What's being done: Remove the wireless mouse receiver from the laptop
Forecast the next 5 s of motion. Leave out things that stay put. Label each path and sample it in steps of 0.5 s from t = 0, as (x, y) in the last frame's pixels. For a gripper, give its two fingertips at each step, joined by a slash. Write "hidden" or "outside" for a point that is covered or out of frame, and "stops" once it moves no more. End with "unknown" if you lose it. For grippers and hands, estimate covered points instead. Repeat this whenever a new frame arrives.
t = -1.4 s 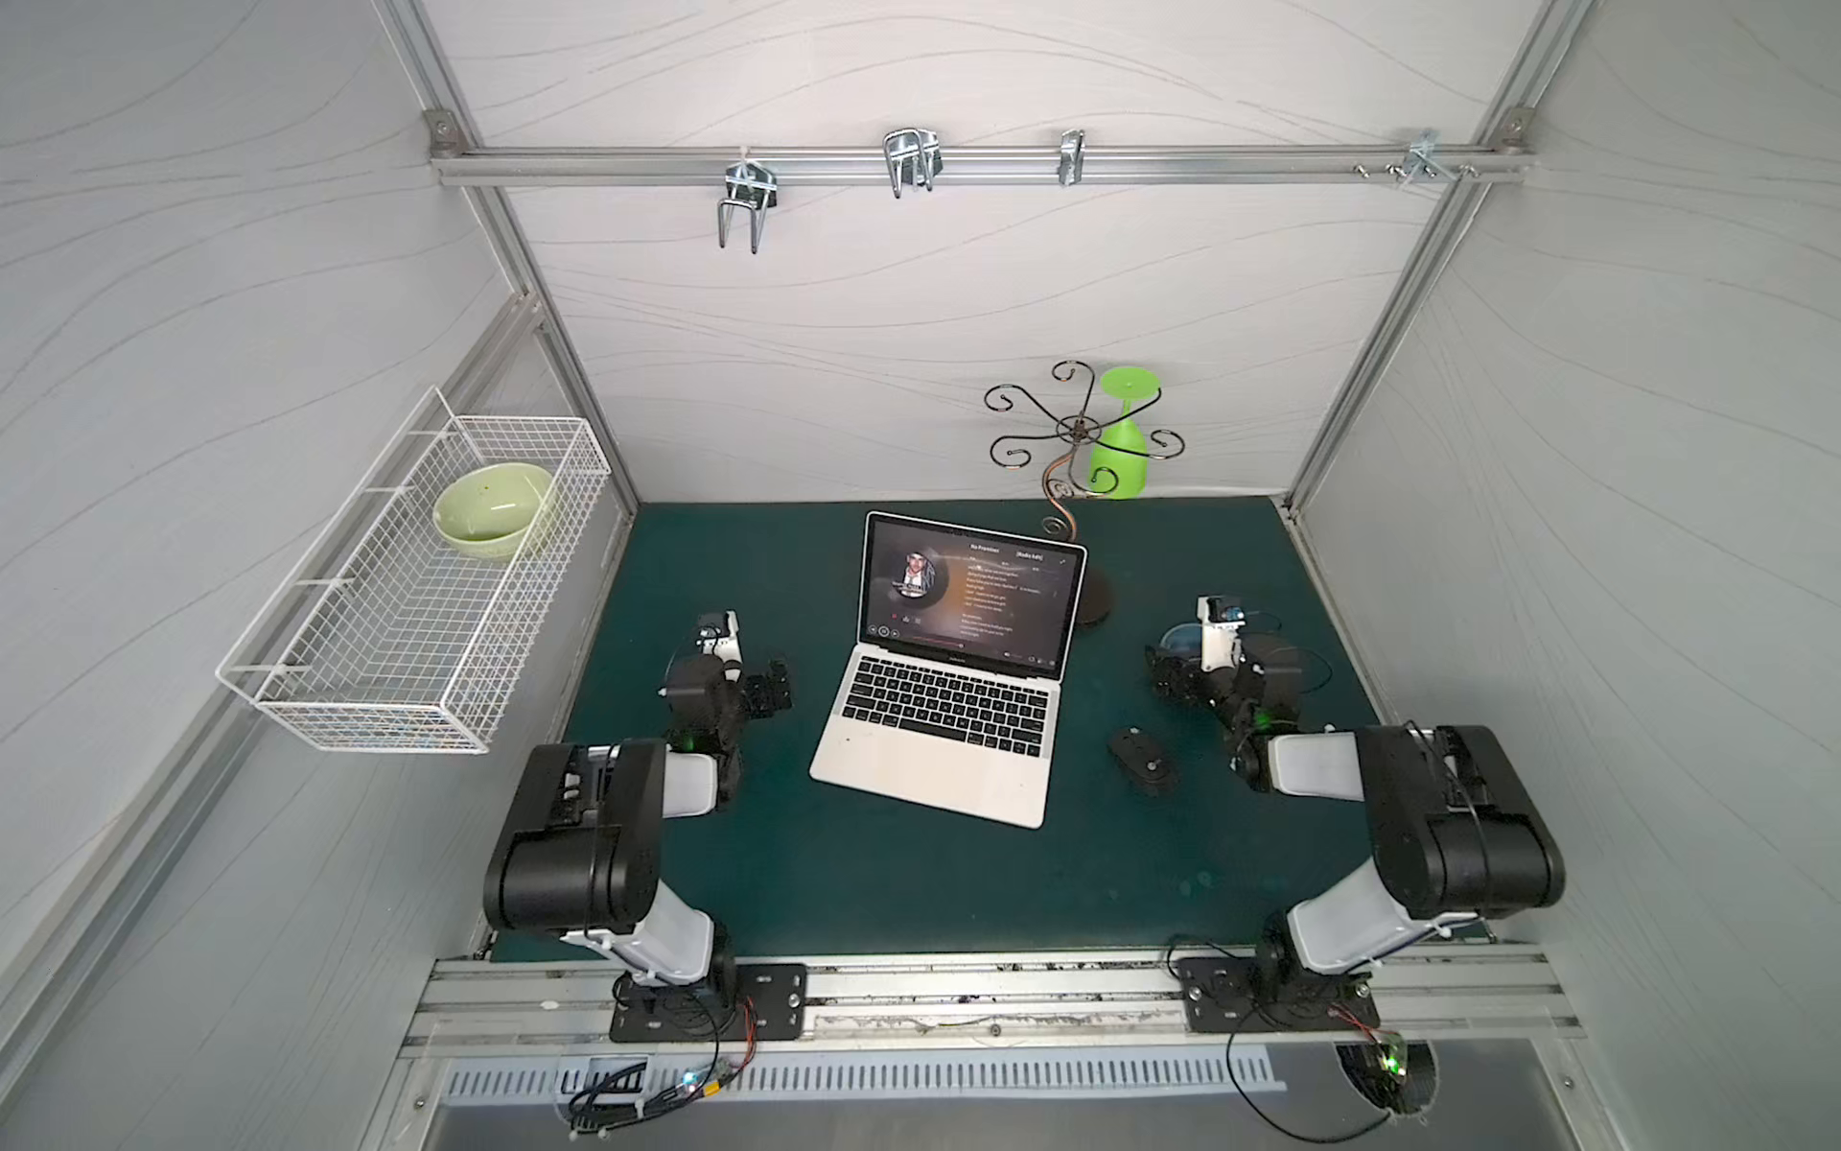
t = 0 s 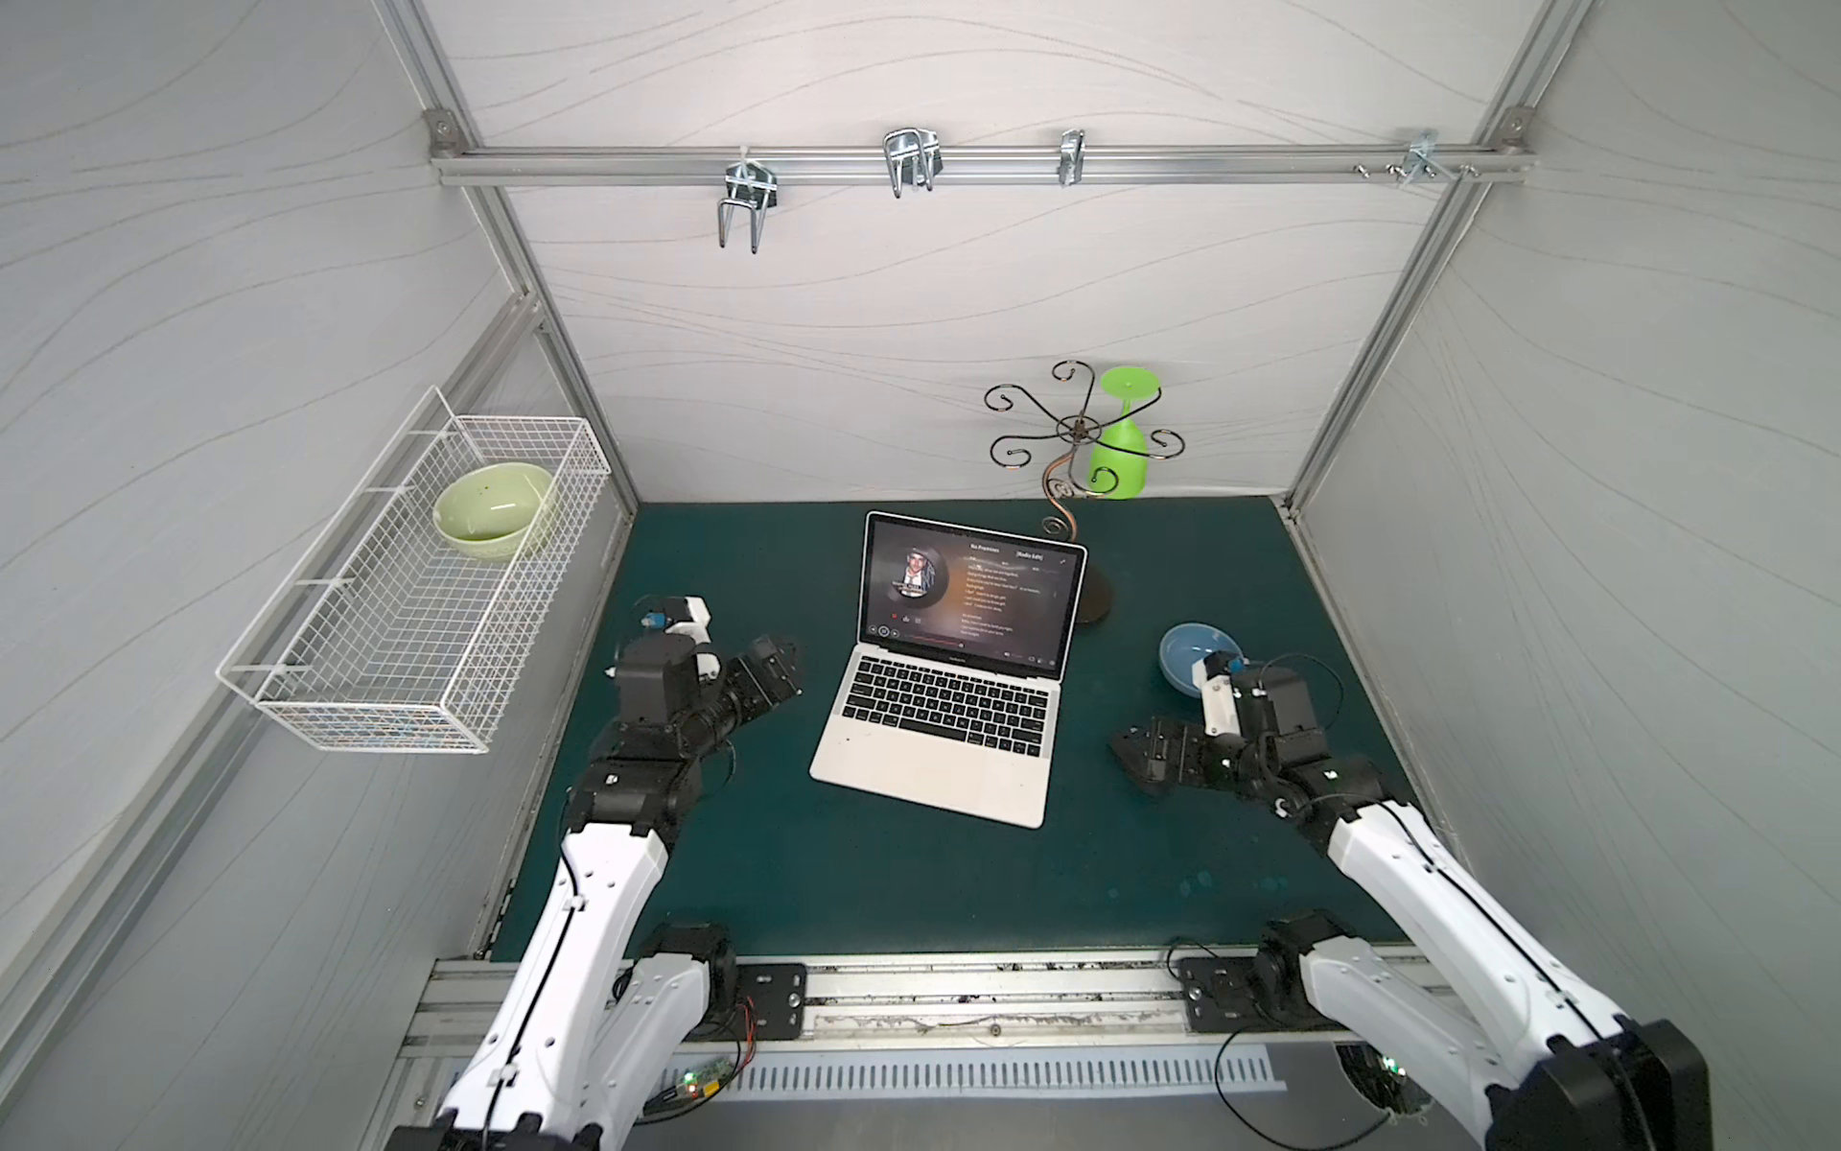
black wireless mouse: (1142, 760) (1142, 760) (1142, 760) (1140, 756) (1134, 744) (1062, 719) (995, 722) (962, 720) (939, 703) stops
left gripper: (802, 685)/(782, 642) (821, 718)/(817, 675) (839, 752)/(852, 709) (846, 765)/(868, 722) (846, 760)/(869, 721) (872, 721)/(896, 678) (906, 729)/(920, 666) (922, 747)/(928, 672) (928, 727)/(931, 654) (927, 722)/(932, 650) (926, 706)/(930, 665)
right gripper: (1122, 771)/(1116, 737) (1110, 774)/(1106, 737) (1098, 776)/(1097, 737) (1095, 773)/(1093, 735) (1101, 763)/(1098, 727) (1051, 740)/(1048, 717) (1000, 742)/(995, 727) (972, 742)/(967, 728) (950, 723)/(945, 709) (942, 722)/(936, 707) (952, 717)/(945, 695)

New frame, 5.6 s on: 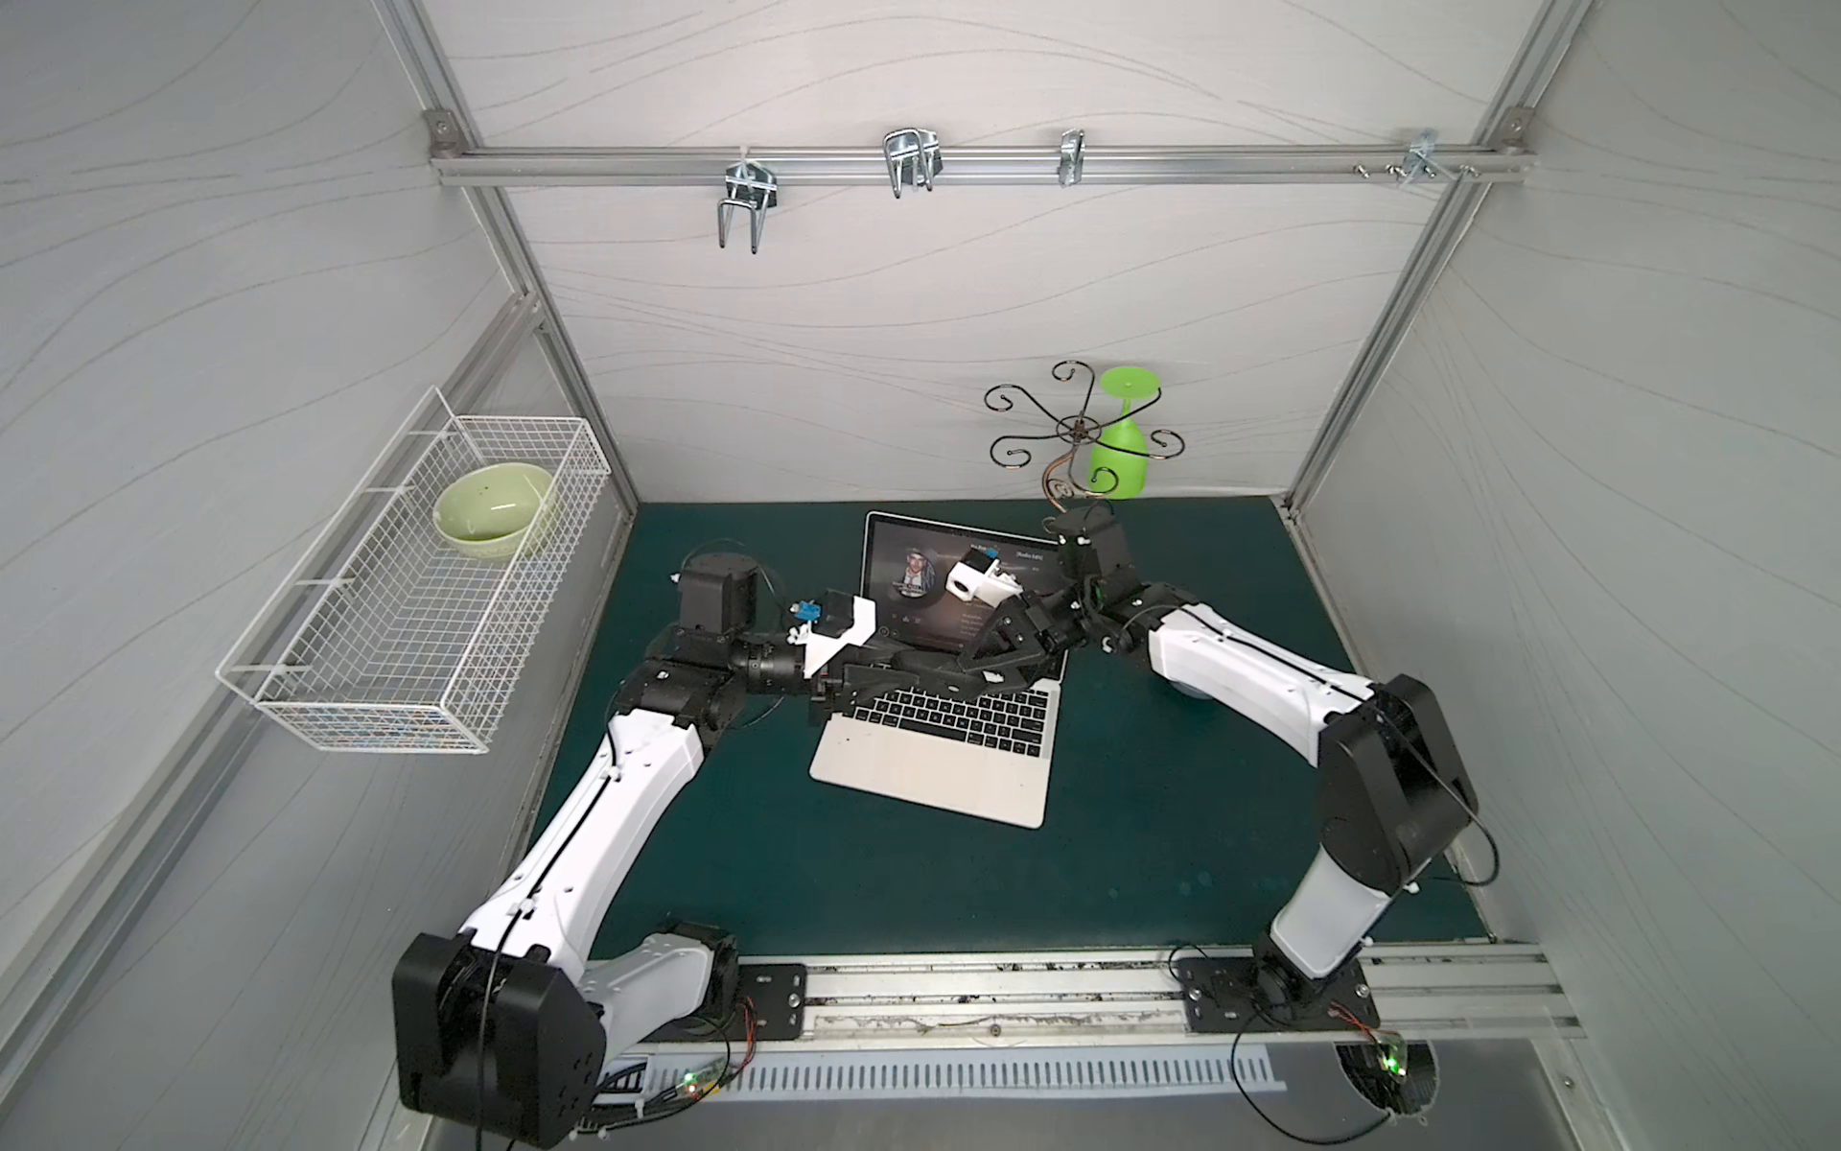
black wireless mouse: (946, 673) (961, 676) (949, 627) (951, 634) (952, 639) stops
left gripper: (932, 682)/(932, 665) (946, 685)/(944, 668) (932, 633)/(929, 616) (932, 639)/(929, 622) (932, 645)/(929, 627) stops
right gripper: (975, 685)/(961, 656) (998, 633)/(972, 599) (1013, 639)/(1007, 616) (993, 648)/(988, 627) (978, 655)/(973, 636) stops

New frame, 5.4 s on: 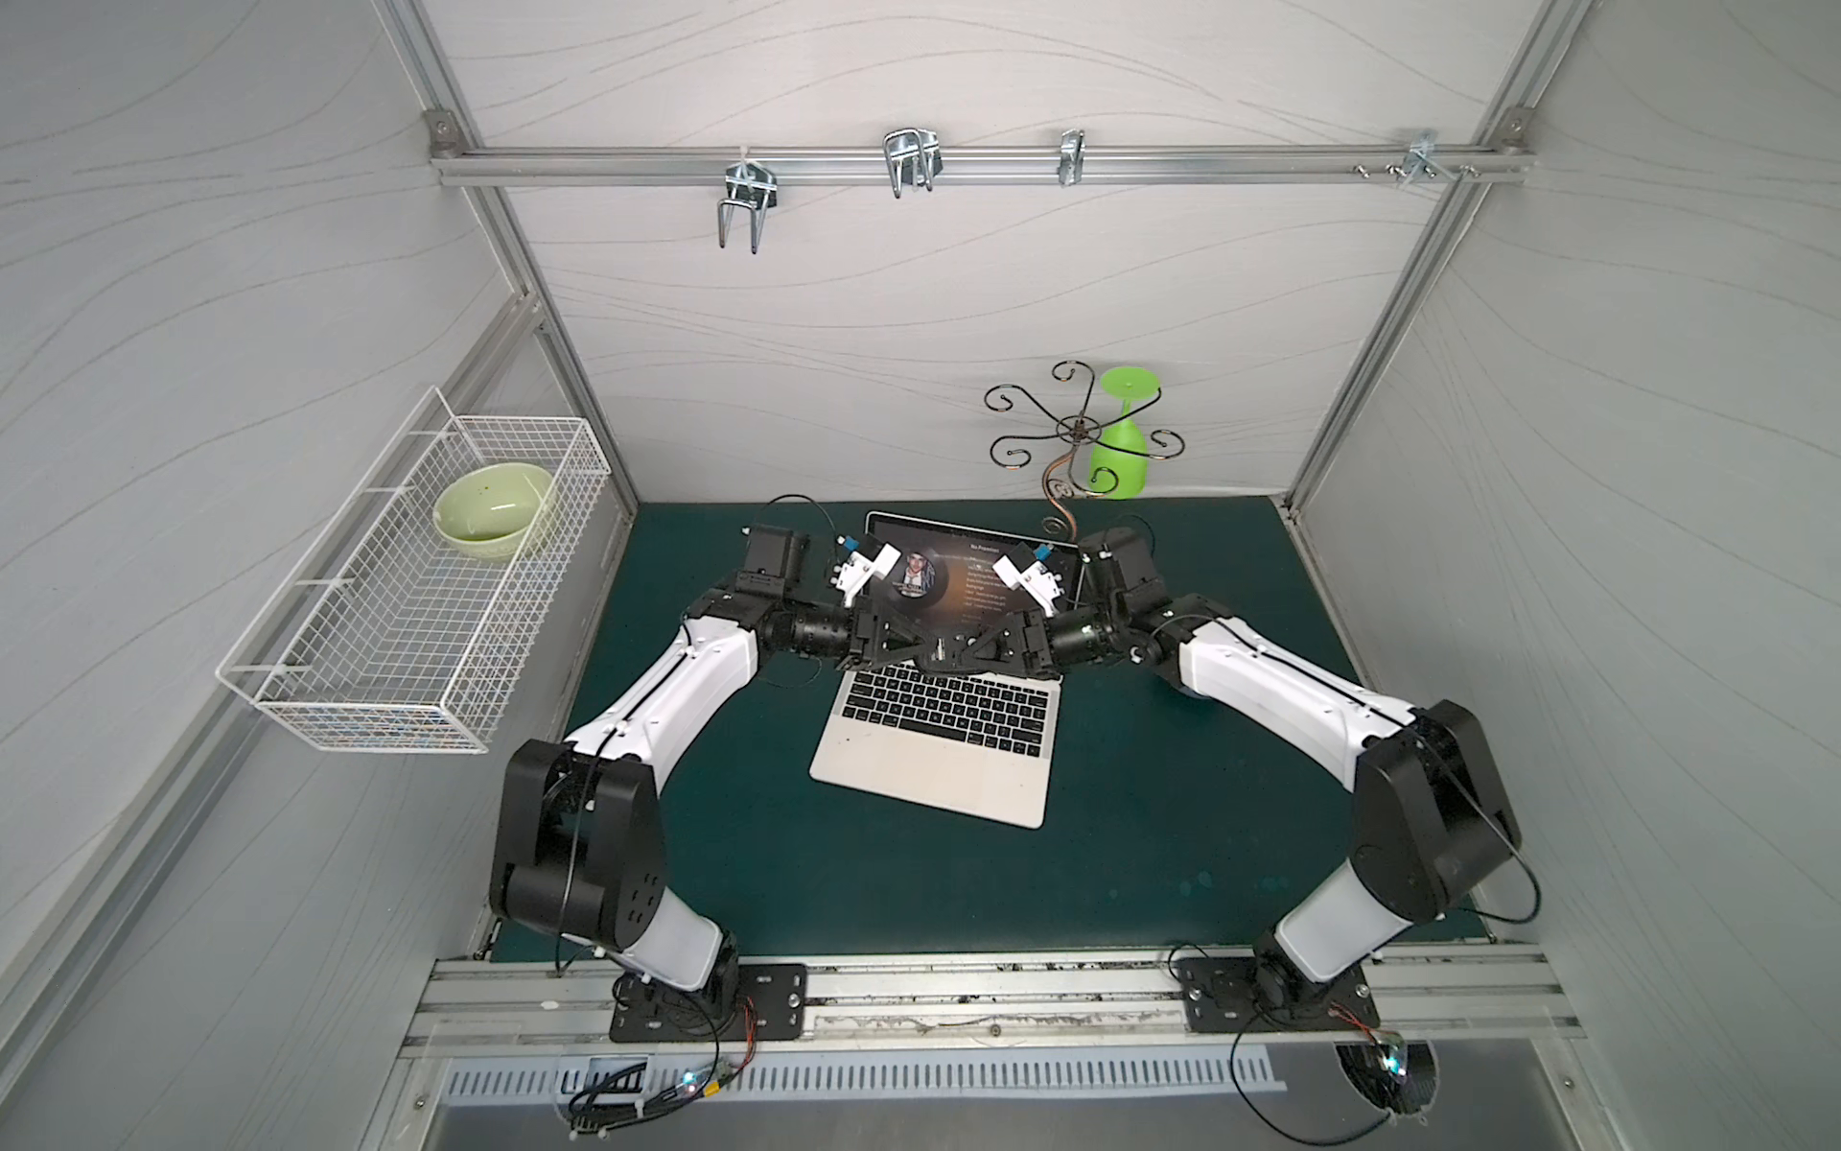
black wireless mouse: (958, 650) (958, 650) (959, 653) (961, 659) (929, 665) (946, 751) (962, 797) (978, 843) stops
black battery cover: (981, 650) (988, 650) (997, 653) (1010, 659) (1004, 679) (1087, 771) (1102, 765) (1116, 760) stops
left gripper: (938, 656)/(935, 639) (938, 656)/(935, 639) (938, 659)/(936, 641) (938, 665)/(938, 647) (909, 673)/(912, 653) (923, 757)/(926, 737) (939, 800)/(945, 781) (955, 843)/(964, 826) (939, 852)/(973, 824) (898, 813)/(936, 795) (877, 778)/(906, 761)
right gripper: (975, 656)/(969, 642) (988, 654)/(982, 642) (999, 656)/(994, 644) (1010, 665)/(1007, 650) (1007, 682)/(1004, 668) (1093, 774)/(1082, 765) (1108, 770)/(1095, 761) (1122, 765)/(1108, 757) (1129, 770)/(1101, 754) (1112, 739)/(1097, 710) (1088, 722)/(1078, 693)

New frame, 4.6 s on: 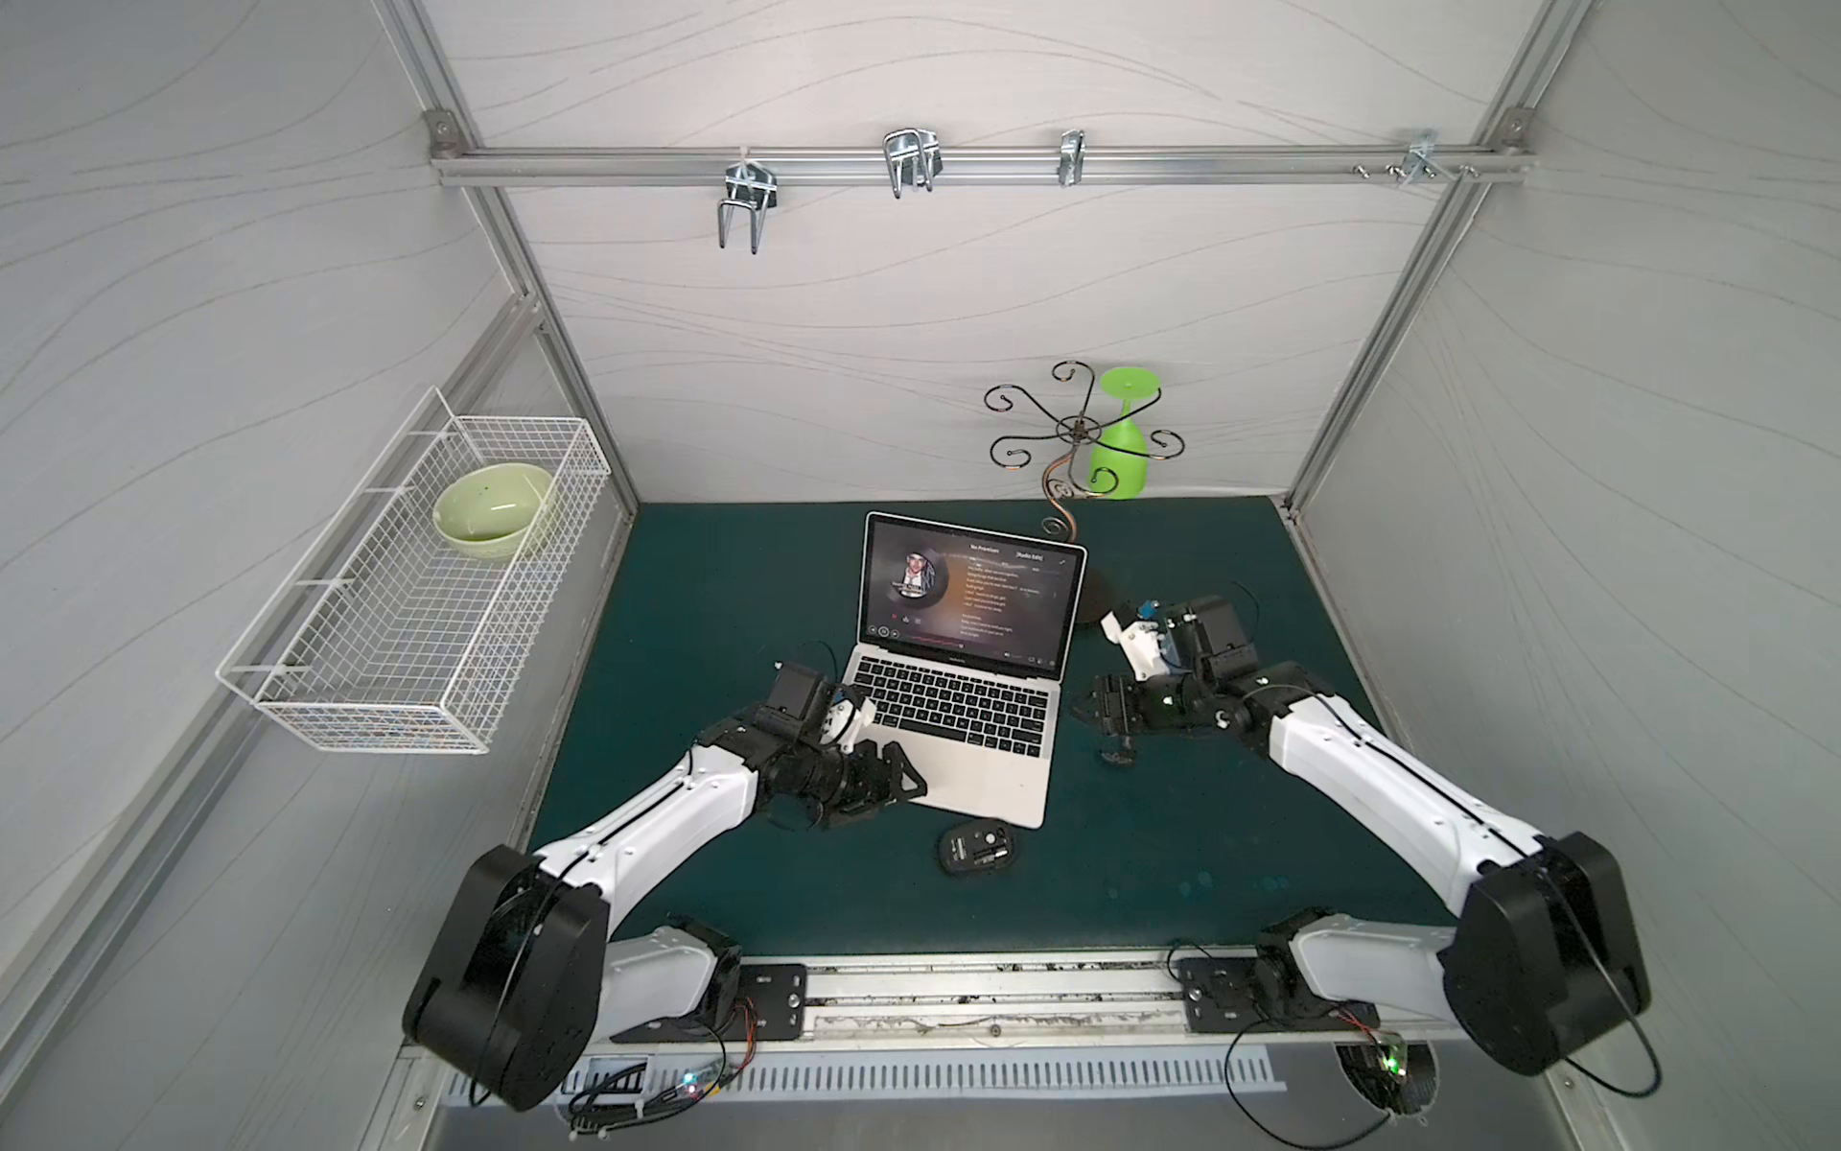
left gripper: (889, 803)/(926, 788) (873, 771)/(901, 754) (858, 740)/(876, 719) (843, 708)/(851, 685) (833, 691)/(843, 670) stops
right gripper: (1108, 731)/(1096, 699) (1084, 719)/(1074, 692) (1060, 708)/(1052, 684) (1036, 696)/(1030, 676) (1031, 684)/(1026, 666) (1042, 686)/(1035, 669) (1064, 695)/(1056, 678) (1063, 691)/(1057, 672) (1050, 679)/(1047, 659) stops

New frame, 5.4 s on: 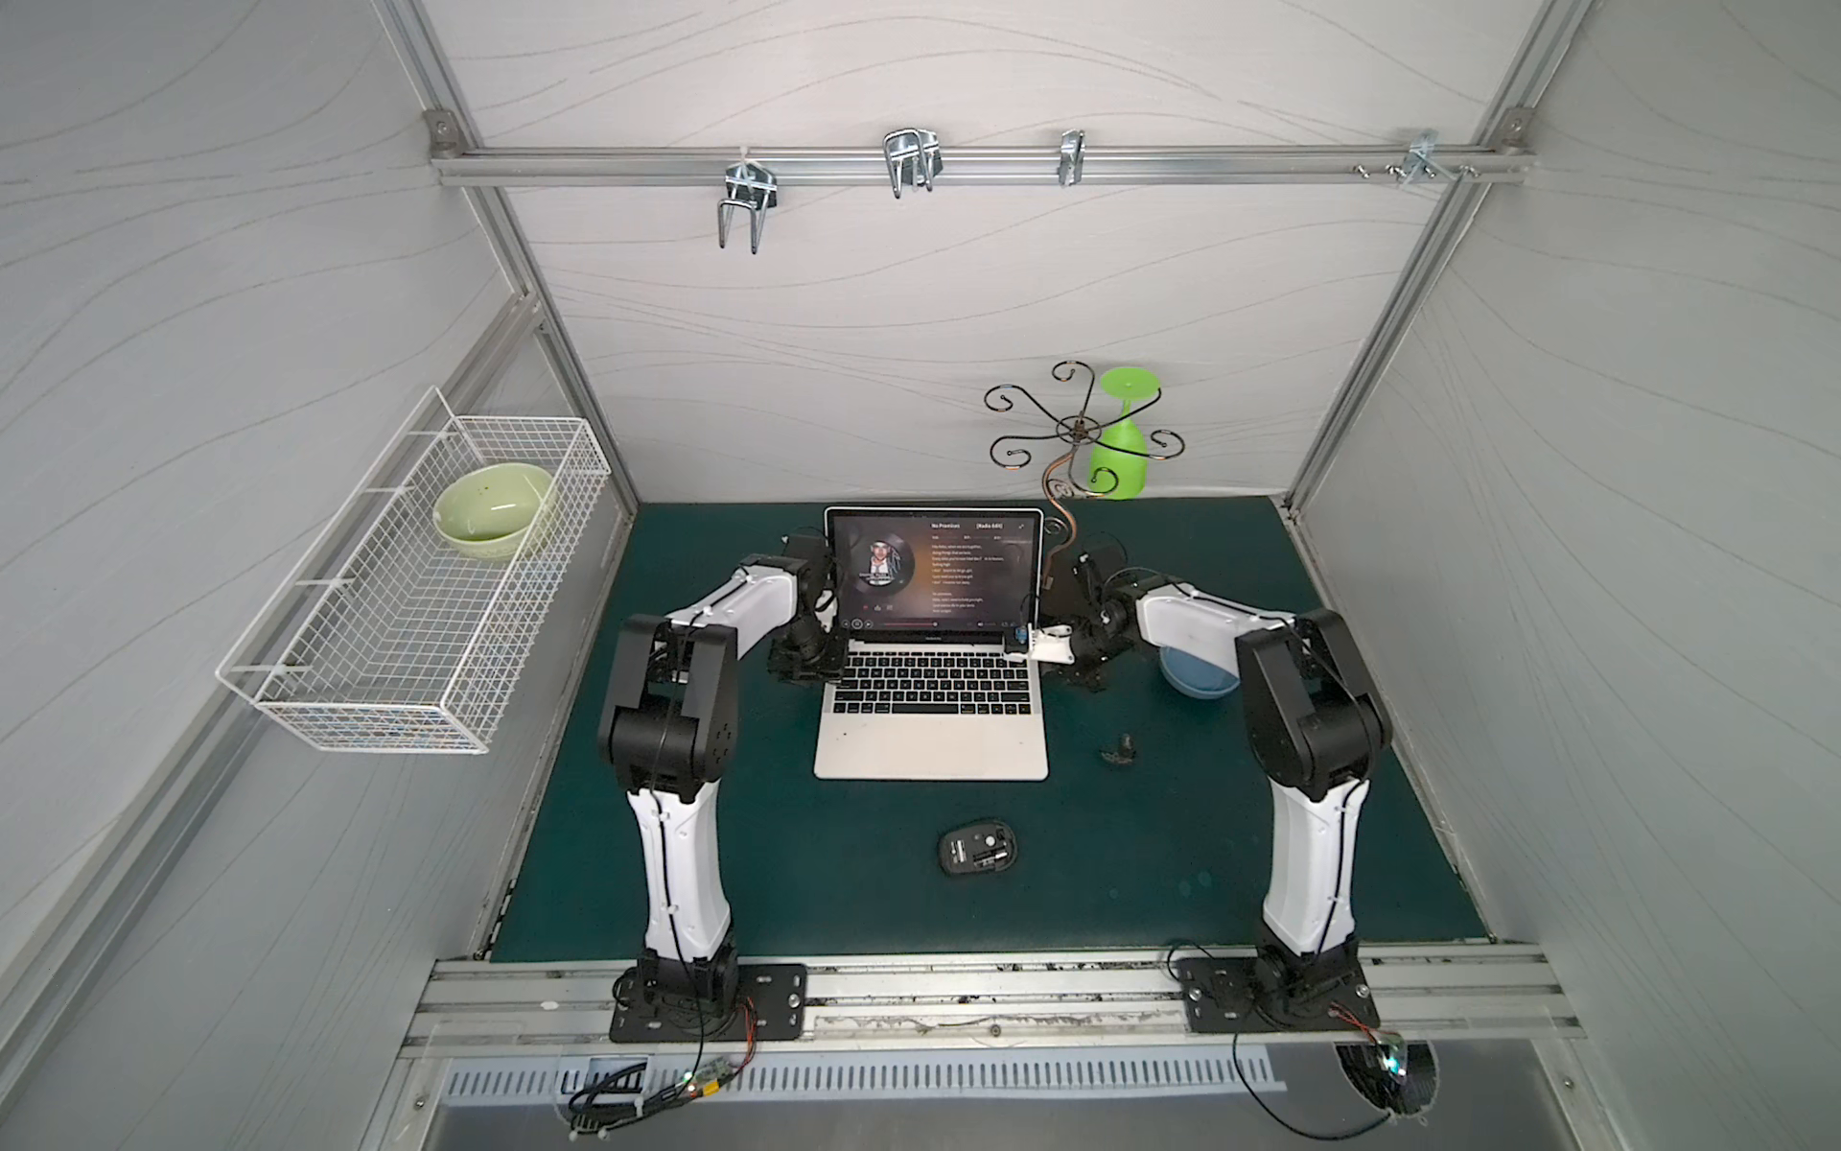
left gripper: (828, 682)/(843, 670) (828, 681)/(843, 669) (828, 679)/(843, 668) (828, 679)/(843, 668) (828, 679)/(843, 668) (828, 679)/(843, 668) (828, 679)/(843, 668) (830, 677)/(845, 666) (846, 671)/(859, 659) (890, 675)/(897, 662) (935, 678)/(936, 664)
right gripper: (1047, 676)/(1044, 659) (1046, 676)/(1043, 659) (1044, 676)/(1041, 659) (1044, 670)/(1041, 659) (1044, 670)/(1041, 659) (1044, 670)/(1041, 661) (1049, 672)/(1046, 662) (1072, 667)/(1070, 655) (1044, 658)/(1041, 646) (1028, 682)/(1026, 670) (1013, 706)/(1010, 694)

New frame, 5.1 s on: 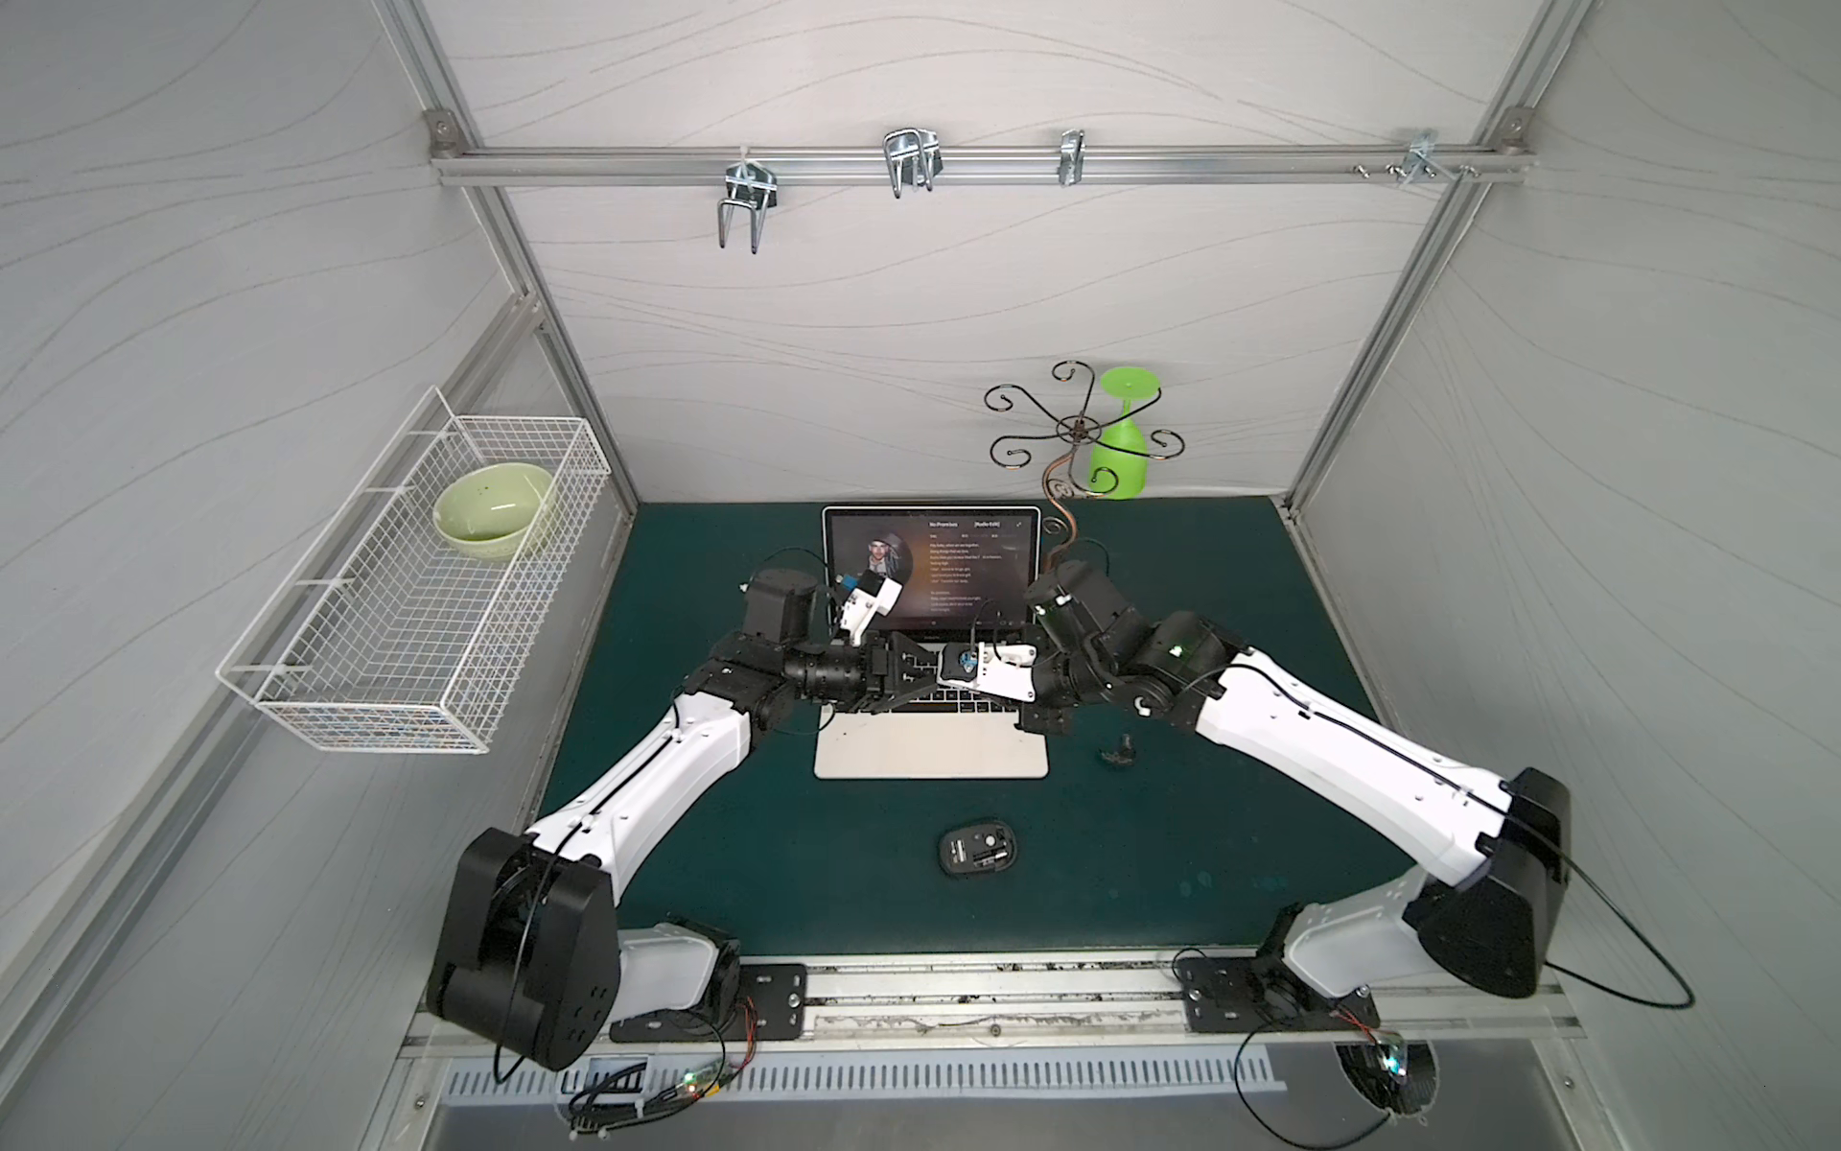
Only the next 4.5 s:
right gripper: (1010, 711)/(1007, 699) (998, 716)/(995, 705) (983, 715)/(980, 704) (969, 706)/(966, 695) (977, 677)/(976, 667) (981, 655)/(981, 647) (967, 664)/(967, 655) stops

